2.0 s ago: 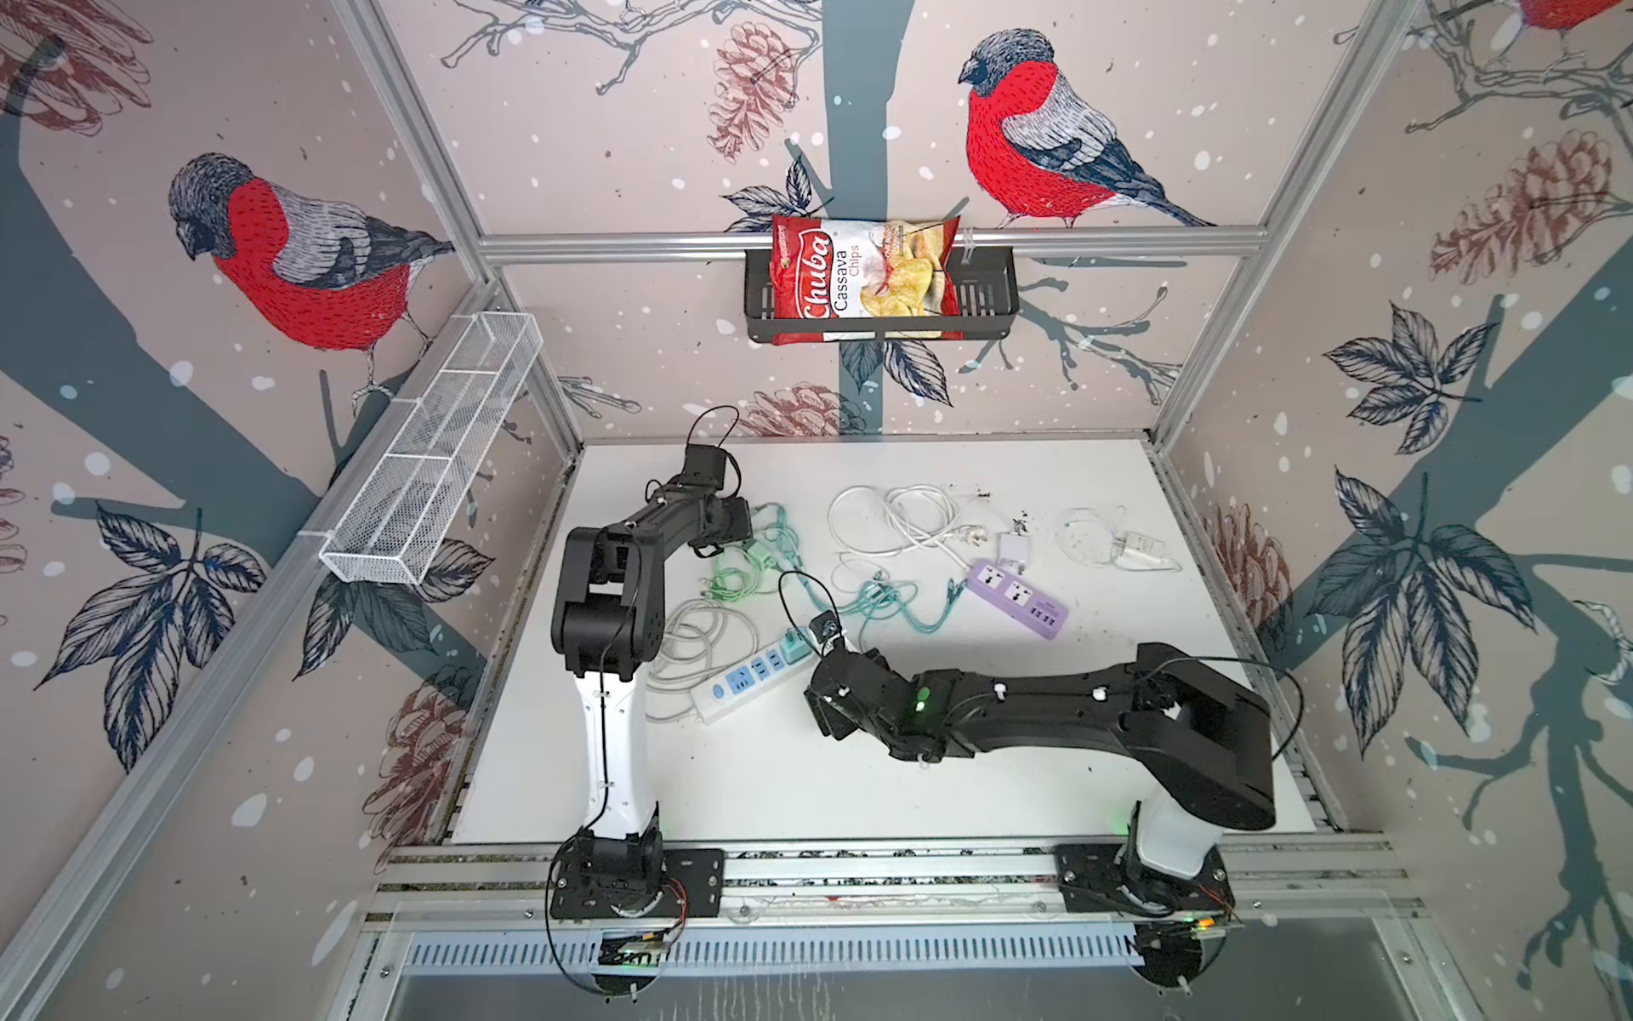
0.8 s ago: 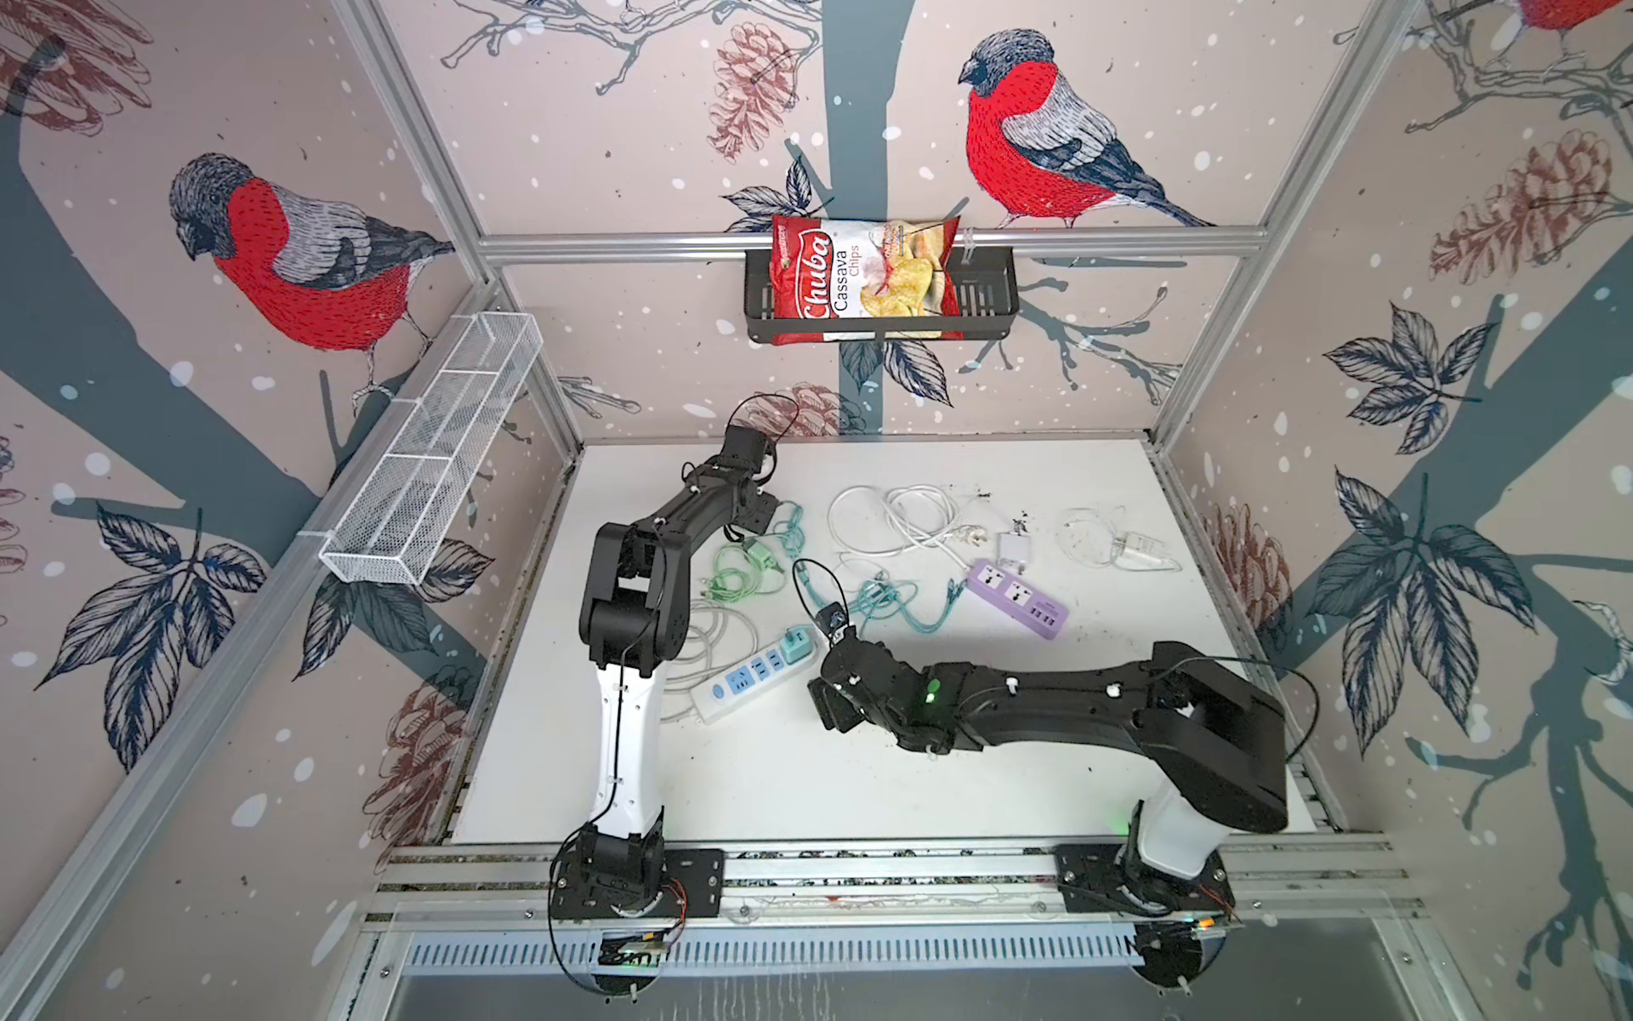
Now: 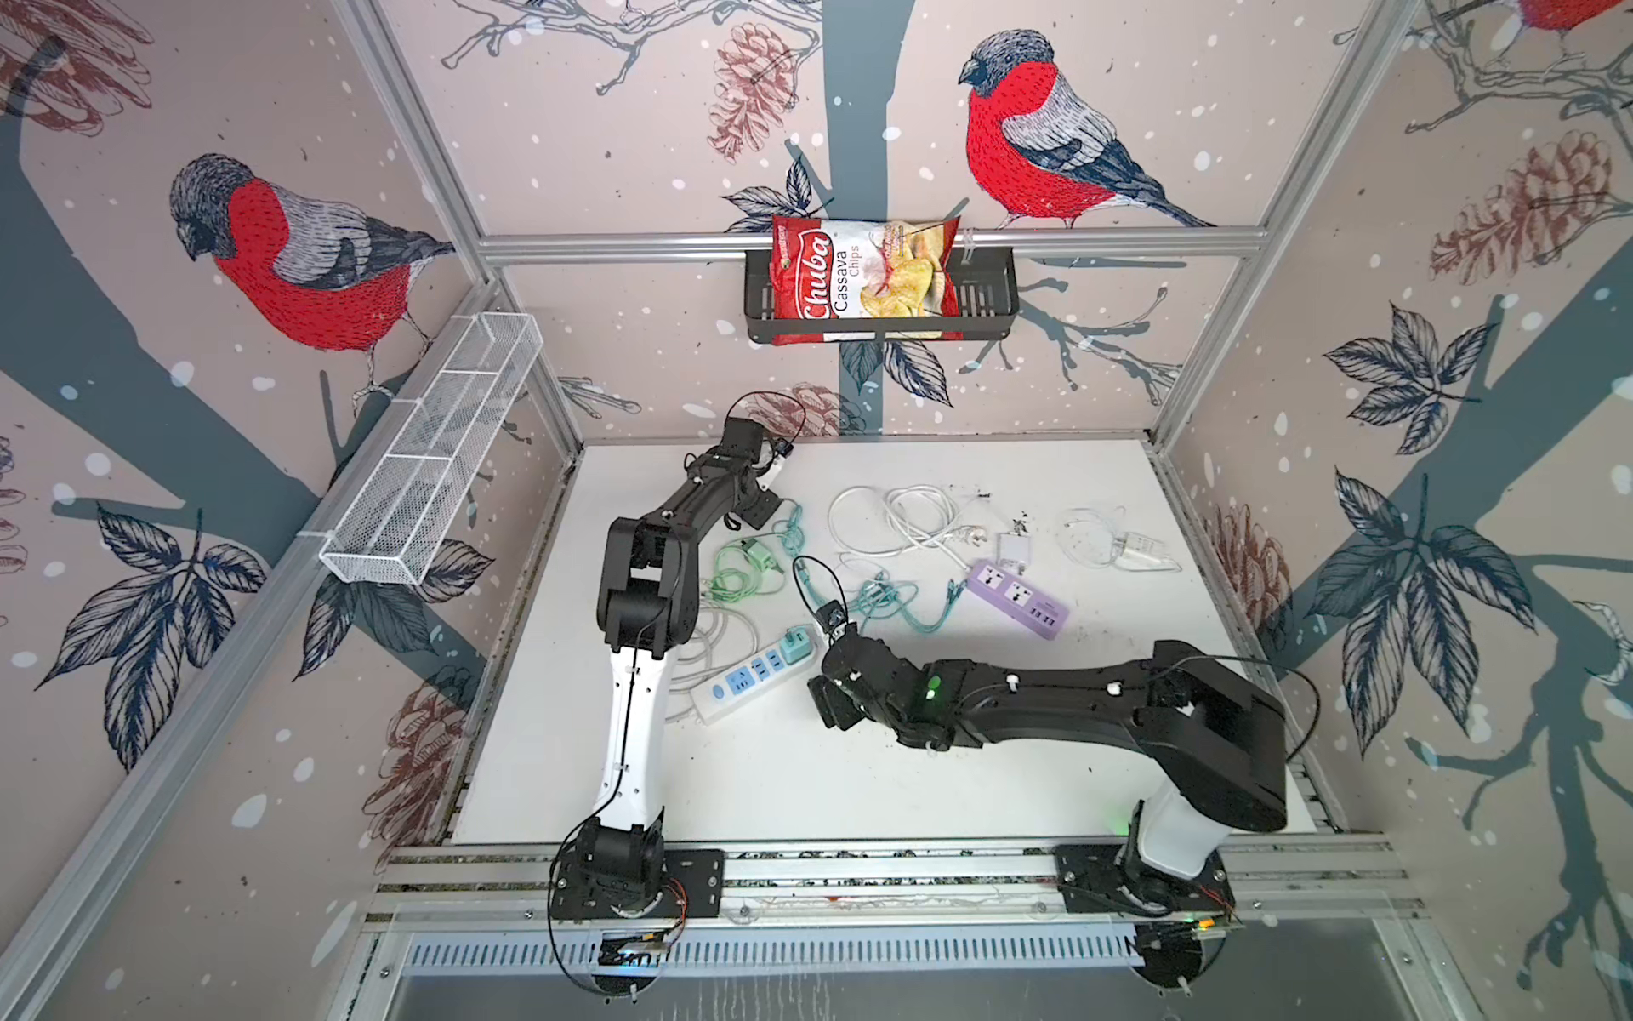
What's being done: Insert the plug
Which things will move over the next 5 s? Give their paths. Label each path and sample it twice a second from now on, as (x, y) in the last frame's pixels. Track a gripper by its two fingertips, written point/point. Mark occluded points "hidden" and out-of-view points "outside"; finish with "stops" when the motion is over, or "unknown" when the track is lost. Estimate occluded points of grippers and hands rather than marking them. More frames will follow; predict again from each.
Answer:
teal charger plug: (783, 531) (783, 531) (783, 531) (793, 532) (803, 537) (832, 503) (857, 495) (870, 519) (883, 544) stops
robot's left gripper: (739, 491)/(765, 512) (732, 492)/(757, 513) (733, 495)/(758, 514) (747, 518)/(772, 533) (773, 532)/(788, 539) (793, 491)/(813, 500) (850, 501)/(871, 515) (873, 535)/(892, 553) (874, 540)/(893, 558) stops
robot's right gripper: (811, 684)/(852, 658) (812, 682)/(854, 656) (811, 683)/(853, 657) (814, 684)/(855, 657) (826, 677)/(867, 651) (894, 607)/(942, 596) (944, 547)/(986, 542) (911, 575)/(930, 567) (894, 565)/(910, 559) (889, 546)/(905, 542) (879, 550)/(893, 545)

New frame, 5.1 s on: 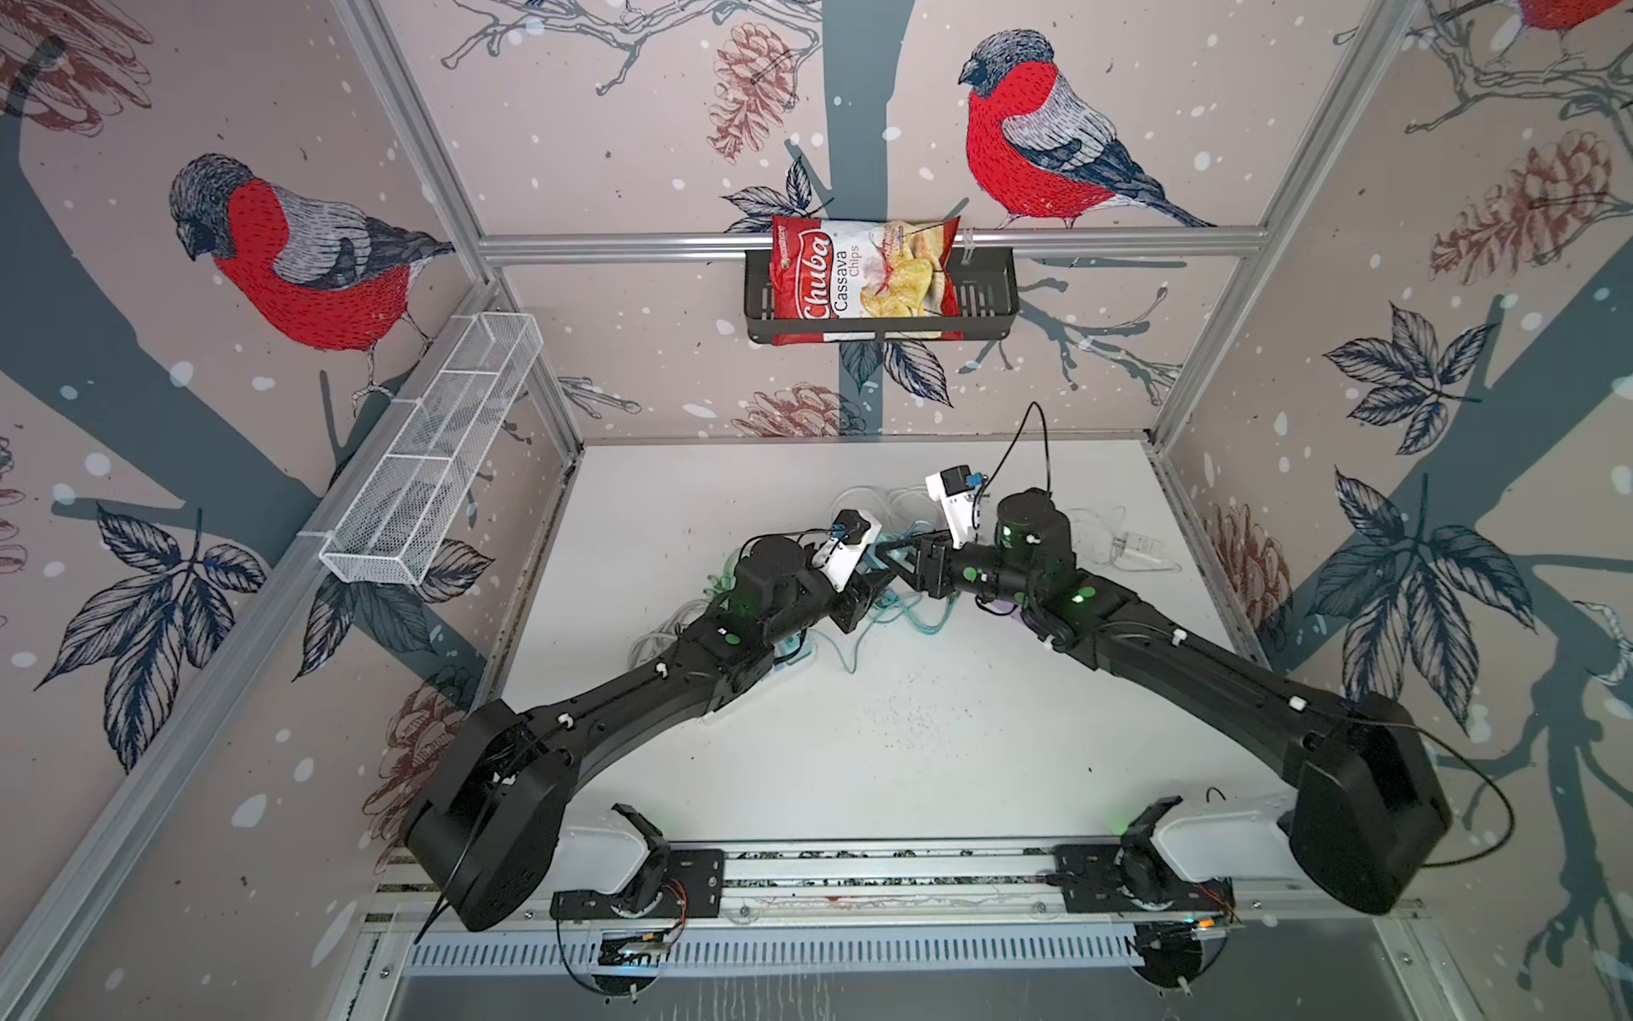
teal charger plug: (888, 554) (886, 555) (875, 562) (786, 620) (760, 656) hidden hidden hidden hidden hidden hidden
robot's left gripper: (877, 550)/(896, 569) (867, 539)/(898, 568) (771, 539)/(823, 555) (666, 583)/(721, 572) (648, 599)/(703, 583) (638, 611)/(691, 590) (637, 616)/(690, 594) stops
robot's right gripper: (876, 550)/(891, 546) (881, 547)/(890, 544) (866, 553)/(879, 548) (774, 613)/(789, 604) (744, 638)/(760, 629) (751, 654)/(767, 645) (751, 649)/(767, 641) (748, 655)/(763, 647) (744, 658)/(759, 649) stops

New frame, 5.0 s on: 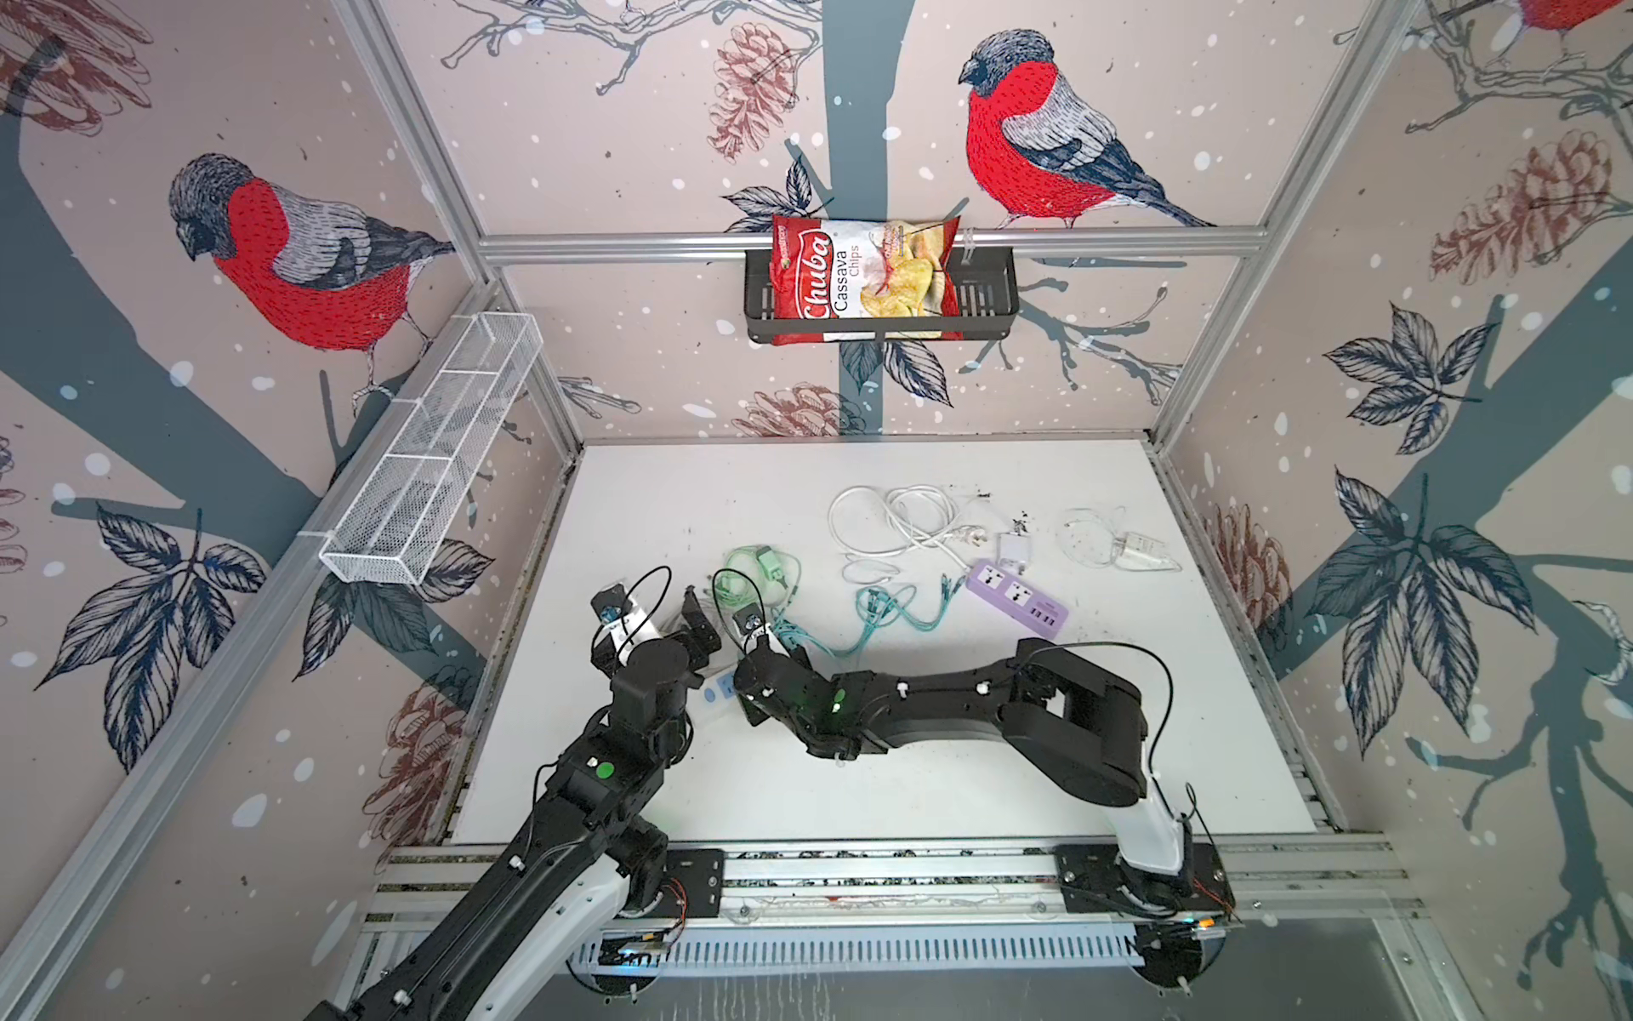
green charger plug with cable: (755, 577) (756, 574) (759, 576) (768, 580) (780, 582) (781, 582) (781, 582) (786, 584) (788, 587) (791, 600) (793, 618)
white and blue power strip: (748, 679) (768, 680) (782, 681) stops
robot's left gripper: (627, 619)/(688, 593) (621, 608)/(684, 582) (649, 580)/(701, 563) (710, 538)/(749, 529) (764, 540)/(797, 534) (756, 550)/(790, 543) (769, 556)/(797, 550) (789, 558)/(803, 556) (790, 561)/(805, 559) (796, 531)/(810, 526) (772, 570)/(782, 560)
robot's right gripper: (742, 669)/(757, 660) (778, 667)/(794, 659) (780, 677)/(812, 659) (785, 676)/(823, 656) (826, 678)/(864, 661) (854, 667)/(891, 654) (859, 665)/(896, 652) (881, 652)/(918, 642) (892, 648)/(930, 639) (895, 608)/(935, 602) (864, 597)/(900, 589)

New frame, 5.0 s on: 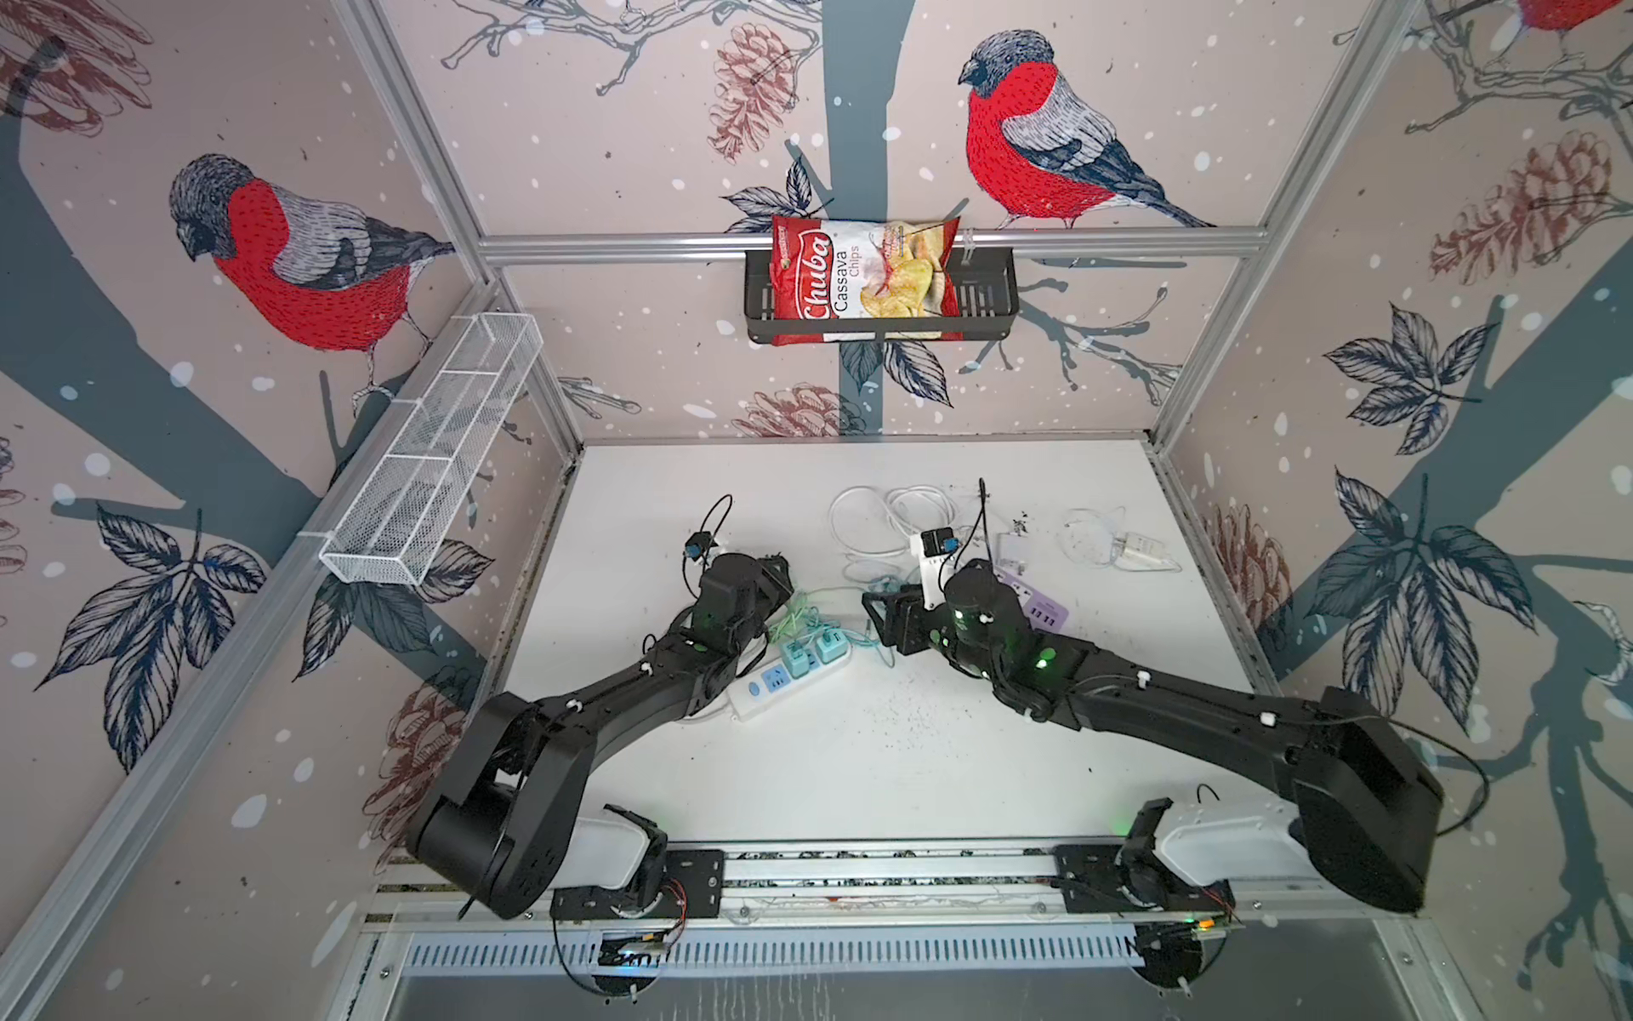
green charger plug with cable: (793, 618) (781, 615) (781, 615) (779, 617) (776, 623) (750, 607) (755, 613) (763, 610) (765, 611) (762, 618) (758, 630)
robot's left gripper: (772, 570)/(782, 560) (749, 549)/(757, 538) (746, 574)/(758, 558) (746, 579)/(754, 568) (749, 581)/(756, 570) (745, 541)/(754, 531) (753, 559)/(762, 548) stops
robot's right gripper: (864, 597)/(900, 589) (854, 603)/(889, 595) (855, 608)/(889, 600) (843, 603)/(876, 594) (813, 604)/(844, 586) (778, 621)/(806, 591) (770, 619)/(803, 585) (756, 620)/(785, 588) (757, 610)/(783, 582) (753, 604)/(774, 581) (760, 587)/(767, 580)

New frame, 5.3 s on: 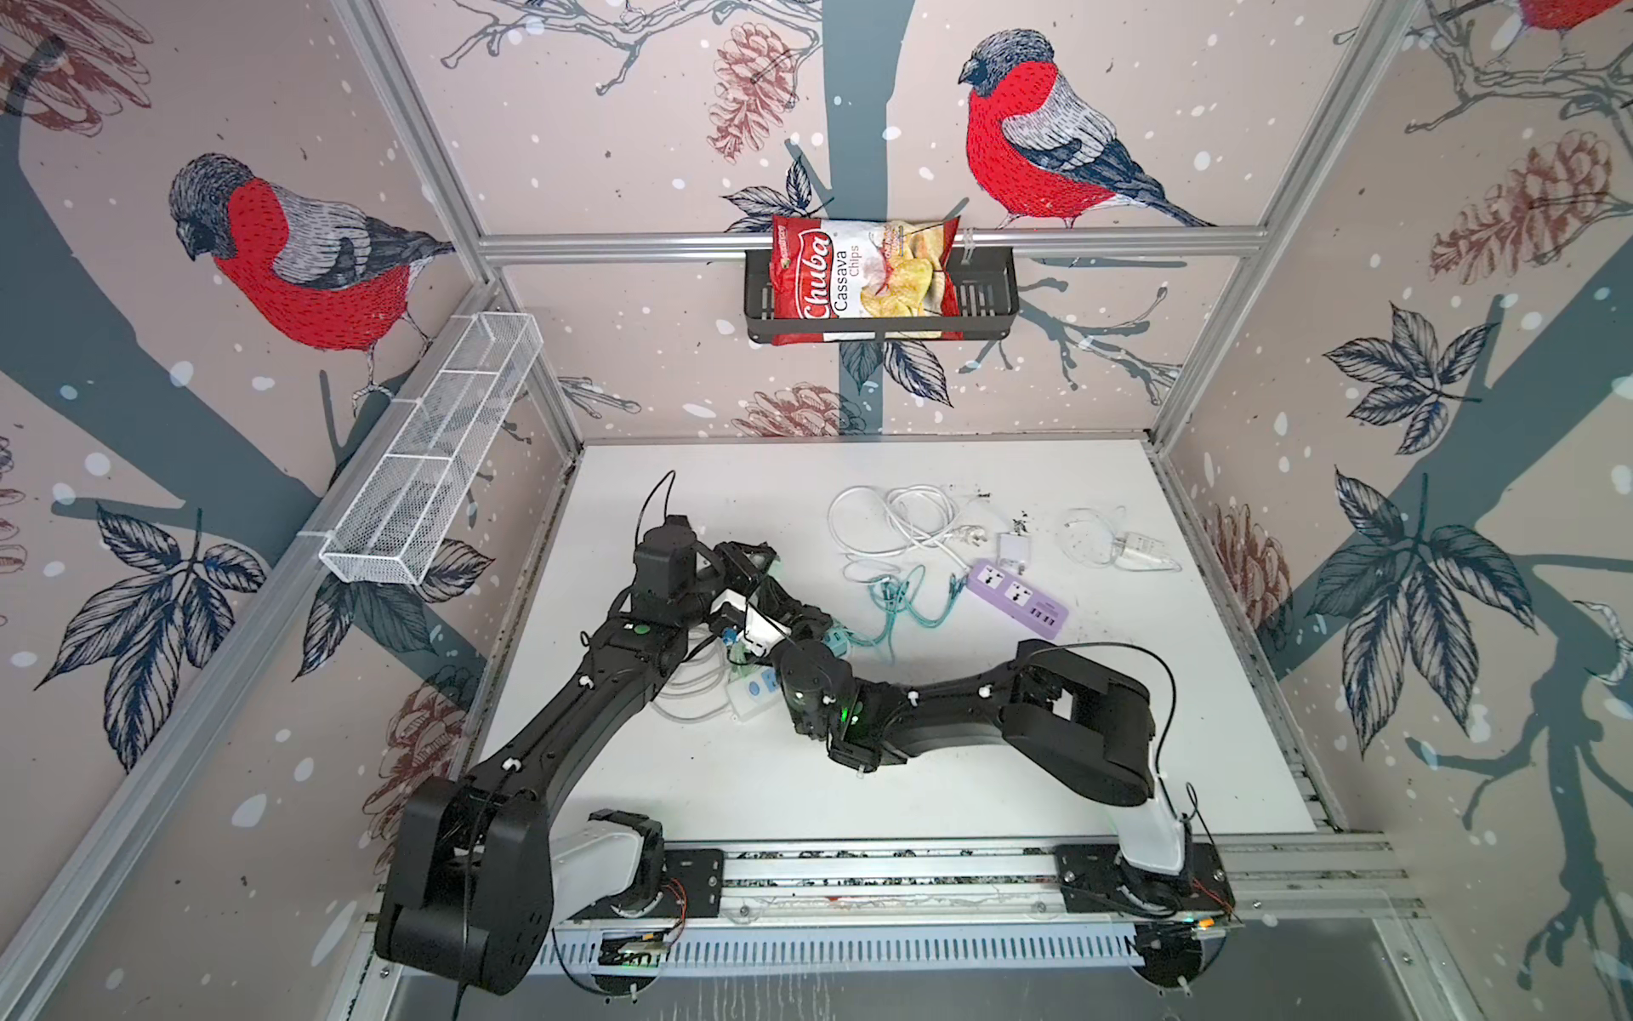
robot's left gripper: (762, 566)/(772, 551) (761, 559)/(775, 539) (732, 550)/(748, 529) (742, 567)/(772, 559) (738, 604)/(772, 604) (743, 591)/(775, 601) (749, 583)/(773, 604) (754, 584)/(771, 606) (759, 594)/(774, 617) (777, 595)/(790, 618) (789, 600)/(802, 622)
robot's right gripper: (764, 580)/(767, 577) (778, 575)/(779, 574) (784, 565)/(785, 564) (794, 553)/(801, 547) (828, 545)/(852, 530) (839, 546)/(863, 532) (844, 550)/(869, 536) (860, 547)/(885, 532) (864, 544)/(890, 529) stops

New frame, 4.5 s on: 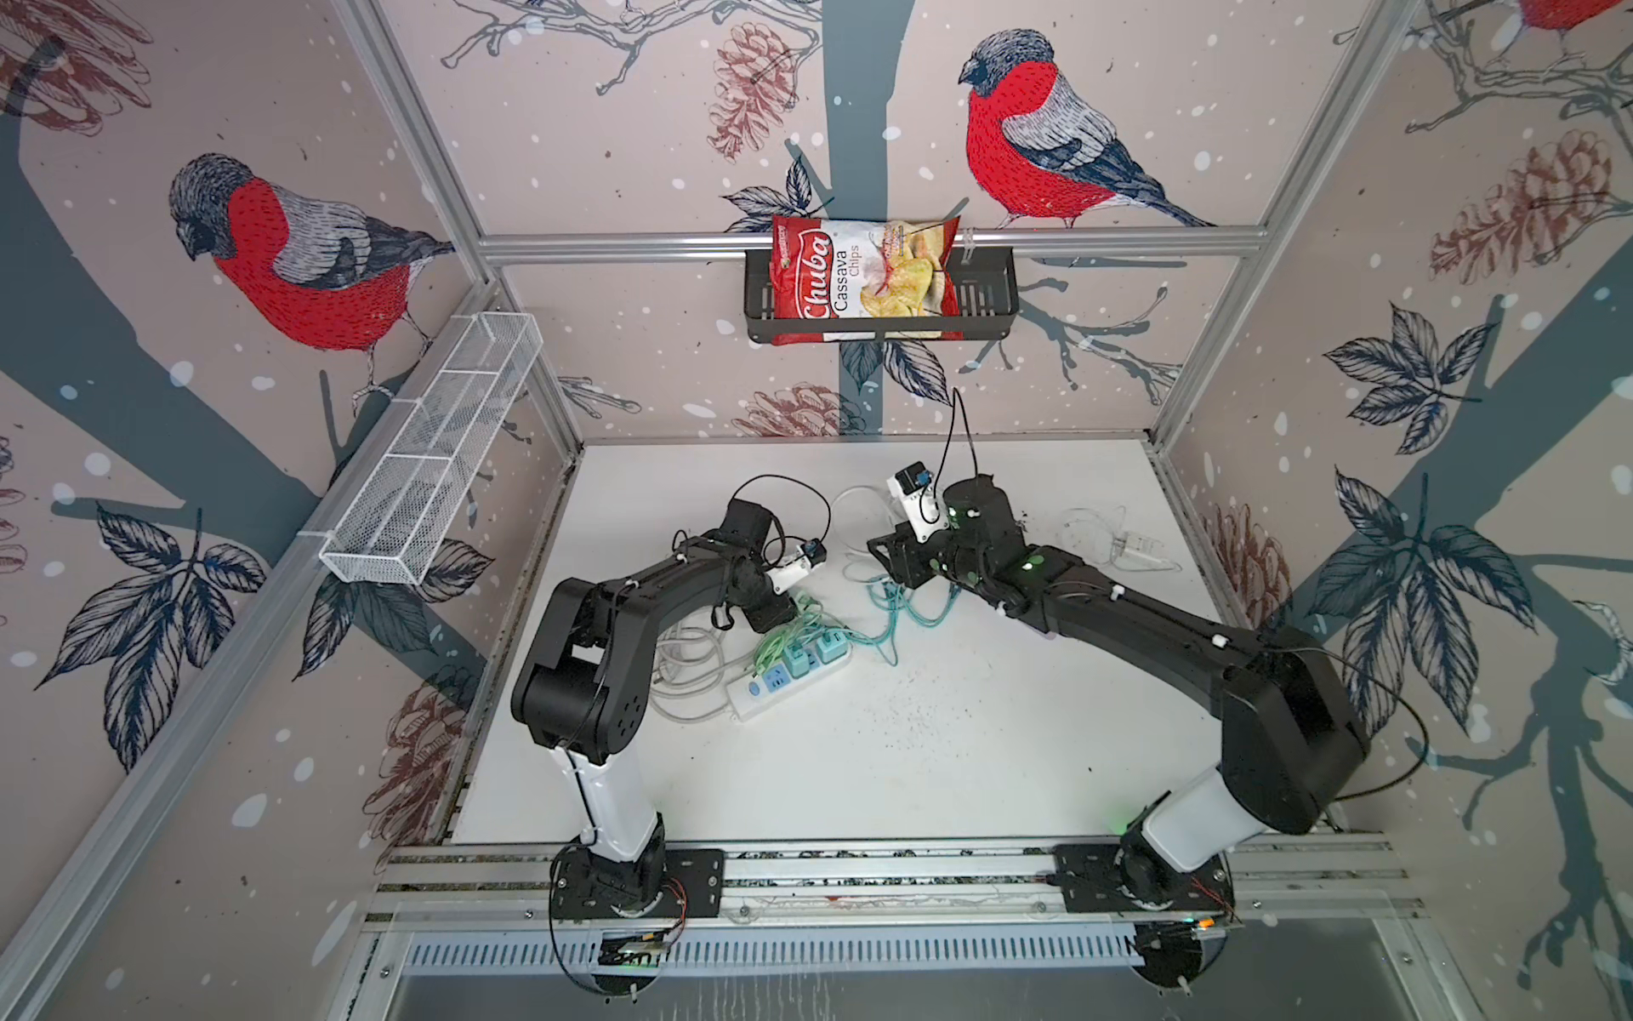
robot's left gripper: (777, 595)/(790, 618) (789, 600)/(802, 622) (803, 600)/(810, 613) (815, 598)/(817, 602) (818, 593)/(822, 598) (790, 575)/(797, 583) (742, 560)/(753, 567) (753, 571)/(762, 578) (760, 572)/(768, 579) (781, 553)/(788, 560) (795, 545)/(802, 551)
robot's right gripper: (869, 545)/(895, 530) (873, 544)/(899, 530) (876, 544)/(902, 530) (875, 547)/(902, 533) (875, 555)/(901, 544) (844, 586)/(866, 582) (811, 591)/(832, 591) (787, 608)/(806, 611) (795, 599)/(813, 601) (805, 598)/(823, 597) (809, 600)/(827, 597)

